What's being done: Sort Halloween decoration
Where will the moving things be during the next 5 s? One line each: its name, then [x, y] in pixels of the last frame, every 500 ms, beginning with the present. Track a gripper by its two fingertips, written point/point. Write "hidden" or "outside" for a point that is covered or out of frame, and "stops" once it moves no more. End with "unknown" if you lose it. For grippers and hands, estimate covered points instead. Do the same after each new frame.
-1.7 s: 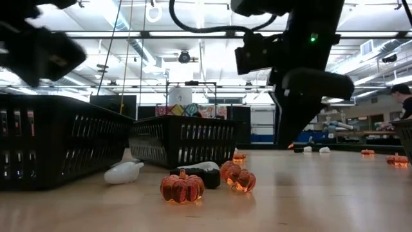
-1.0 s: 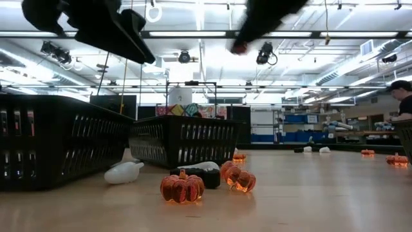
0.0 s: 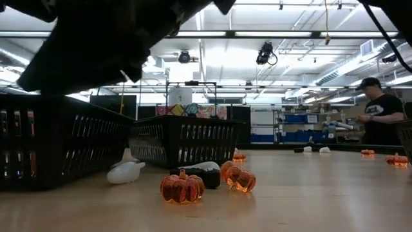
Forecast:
orange translucent pumpkin: [182, 188] [176, 188] [169, 188] [164, 188] stops
orange translucent pumpkin: [241, 180] [241, 180] [241, 180] [242, 180] [243, 180] hidden hidden [64, 46] hidden hidden hidden
orange translucent pumpkin: [231, 172] hidden hidden hidden [232, 172] [231, 167] [195, 128] [58, 46] hidden hidden hidden
white ghost figure: [202, 167] [181, 166] [161, 165] [143, 164] [135, 165] stops
robot's left gripper: [48, 17]/[16, 2] [36, 12]/outside [38, 8]/outside [38, 8]/outside [38, 7]/outside [38, 7]/outside [38, 7]/outside [50, 12]/outside [42, 9]/outside stops
robot's right gripper: [24, 76]/[46, 87] [121, 15]/[133, 50] [222, 163]/[224, 147] [232, 199]/[235, 176] [244, 188]/[243, 171] [230, 183]/[232, 172] [218, 123]/[221, 123] [33, 40]/[56, 54] [61, 65]/[94, 87] [156, 36]/[175, 55] [208, 132]/[216, 129]

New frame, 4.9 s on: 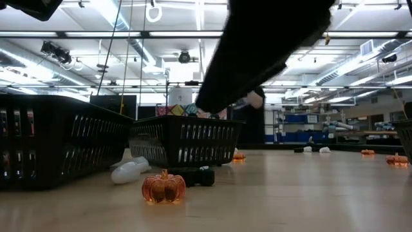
black figurine: [190, 177] [190, 177] [190, 177] [191, 176] [213, 155] [263, 105] [322, 63] hidden hidden hidden hidden
robot's right gripper: [205, 107]/[214, 110] [183, 159]/[197, 156] [171, 155]/[185, 153] [182, 177]/[189, 172] [188, 171]/[190, 170] [256, 106]/[256, 107] [323, 58]/[321, 62] outside outside outside outside

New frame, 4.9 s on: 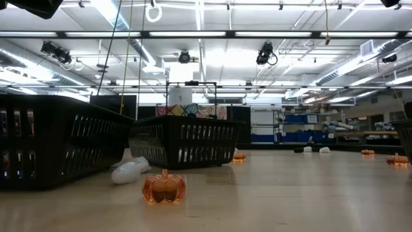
black figurine: [299, 150] [299, 150] [299, 150] [299, 150] [299, 150] [300, 150] [302, 150] [302, 150] [301, 150] [301, 147] [349, 109]
robot's left gripper: [50, 10]/outside [58, 9]/outside [71, 16]/[48, 6] [108, 29]/[96, 29] [125, 38]/[116, 40] [130, 48]/[123, 52] stops
robot's right gripper: outside outside [377, 139]/[380, 136] [309, 133]/[318, 132] [293, 145]/[303, 144] [295, 152]/[304, 150] [301, 150]/[307, 148] [298, 148]/[303, 147] [299, 150]/[300, 150] [298, 144]/[298, 144] [347, 107]/[347, 107]

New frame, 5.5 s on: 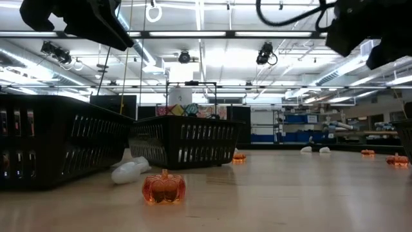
orange translucent pumpkin: [164, 188] [164, 188] [164, 188] [164, 188] [164, 188] [165, 187] [186, 170] hidden hidden [26, 164] [26, 164]
robot's left gripper: [132, 45]/[126, 48] [129, 46]/[120, 47] [96, 34]/[73, 23] [57, 15]/outside [59, 15]/outside [59, 15]/outside [58, 15]/outside [58, 15]/outside [51, 22]/[15, 3] stops
robot's right gripper: outside [382, 11]/[372, 40] [185, 6]/[188, 37] [145, 118]/[151, 132] [154, 191]/[162, 176] [160, 207]/[165, 196] [170, 168]/[172, 161] [58, 30]/[73, 40] [29, 36]/[57, 58] [99, 4]/[120, 33] [114, 144]/[135, 143]

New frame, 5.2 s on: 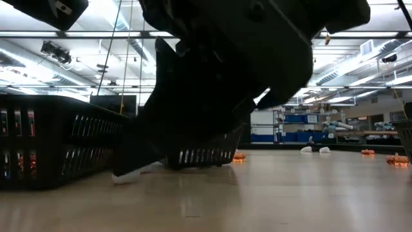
robot's left gripper: [54, 22]/[19, 3] [54, 22]/[19, 4] [54, 22]/[19, 3] [54, 21]/[19, 3] [54, 21]/[20, 3] [54, 21]/[19, 3] [54, 20]/[19, 0] [55, 22]/[21, 4] [70, 20]/[41, 6] [74, 20]/[46, 8] [74, 20]/[46, 8]
robot's right gripper: [113, 156]/[132, 149] [111, 150]/[129, 142] [110, 113]/[134, 109] [136, 158]/[156, 147] [115, 155]/[135, 147] [103, 102]/[129, 101] [183, 22]/[192, 29] [258, 101]/[256, 99] [221, 139]/[222, 136] [208, 153]/[208, 150] [202, 155]/[199, 152]

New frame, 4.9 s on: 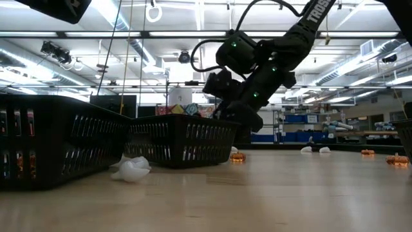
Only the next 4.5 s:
robot's left gripper: [74, 20]/[46, 8] [74, 21]/[46, 10] [74, 21]/[47, 9] [78, 20]/[51, 9] [88, 19]/[66, 10] [86, 18]/[62, 8] [86, 19]/[62, 8] [86, 19]/[62, 9] [90, 21]/[68, 12] [90, 21]/[67, 11]
robot's right gripper: [202, 151]/[199, 148] [201, 158]/[199, 156] [227, 132]/[226, 131] [298, 70]/[296, 73] outside outside [407, 102]/[406, 102] [283, 110]/[282, 113] [239, 159]/[237, 157] [230, 161]/[229, 158]

